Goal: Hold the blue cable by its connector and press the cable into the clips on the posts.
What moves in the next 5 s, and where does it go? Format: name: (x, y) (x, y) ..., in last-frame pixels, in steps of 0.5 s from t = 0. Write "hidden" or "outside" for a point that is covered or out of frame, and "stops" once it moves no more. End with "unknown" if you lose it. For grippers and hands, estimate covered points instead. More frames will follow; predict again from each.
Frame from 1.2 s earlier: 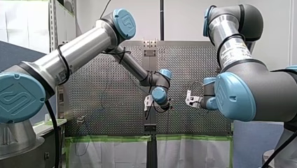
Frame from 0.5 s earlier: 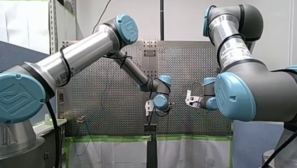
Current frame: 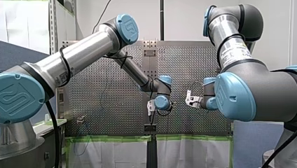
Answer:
robot's left gripper: (170, 106) (169, 107) (169, 108) (169, 109) (173, 102) (169, 92) (162, 82) (156, 77) (147, 74) (141, 81) (136, 91)
robot's right gripper: (192, 103) (192, 103) (192, 103) (192, 103) (192, 103) (192, 103) (192, 104) (195, 103) (201, 93) (203, 79) (203, 78)

